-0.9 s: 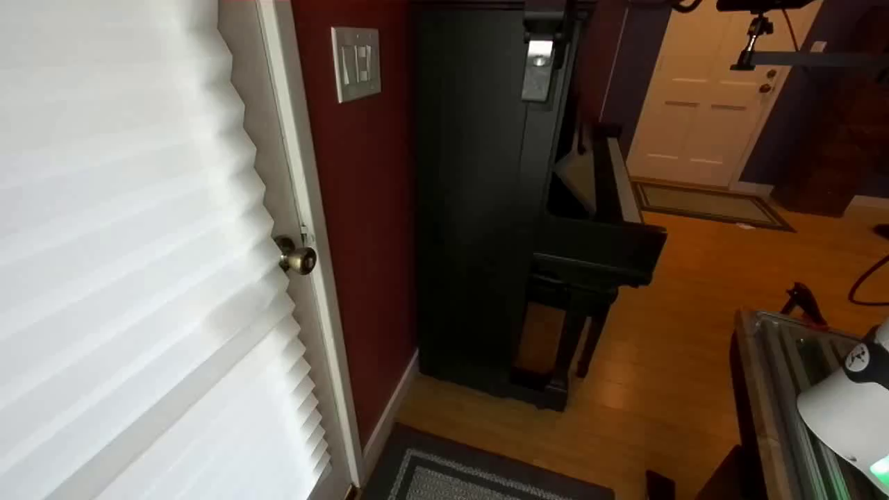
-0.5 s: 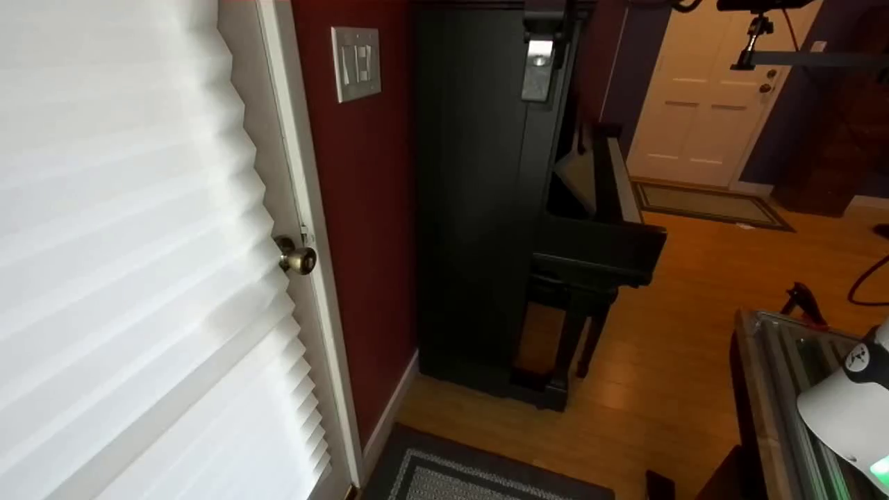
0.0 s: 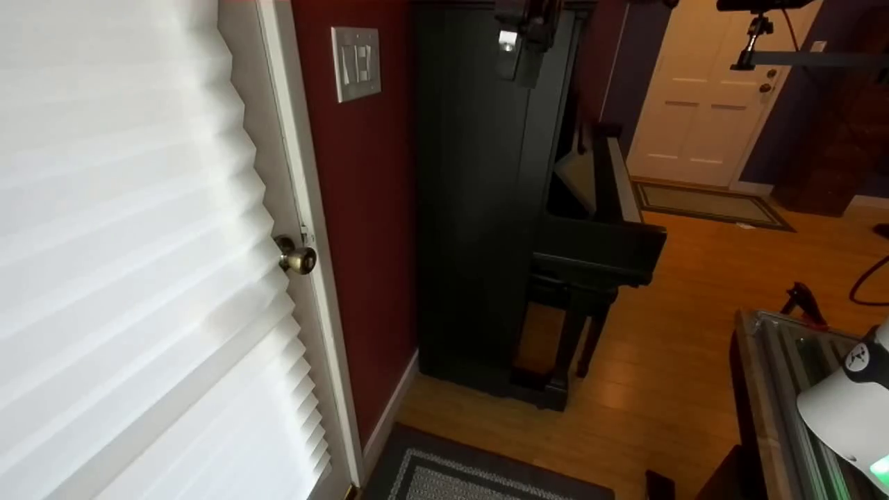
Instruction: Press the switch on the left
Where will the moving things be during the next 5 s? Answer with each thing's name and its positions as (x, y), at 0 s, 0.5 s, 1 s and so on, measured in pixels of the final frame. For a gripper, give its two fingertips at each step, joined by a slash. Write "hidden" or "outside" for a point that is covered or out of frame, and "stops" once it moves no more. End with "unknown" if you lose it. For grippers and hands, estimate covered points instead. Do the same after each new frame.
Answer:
gripper: (526, 87)/(506, 82) (515, 51)/(485, 48) (493, 40)/(461, 46) (458, 40)/(427, 53) (453, 41)/(422, 52) (418, 68)/(394, 70) (380, 73)/(373, 73) (360, 77)/(359, 77) (354, 82)/(354, 82) (367, 89)/(366, 89) (428, 62)/(415, 63)

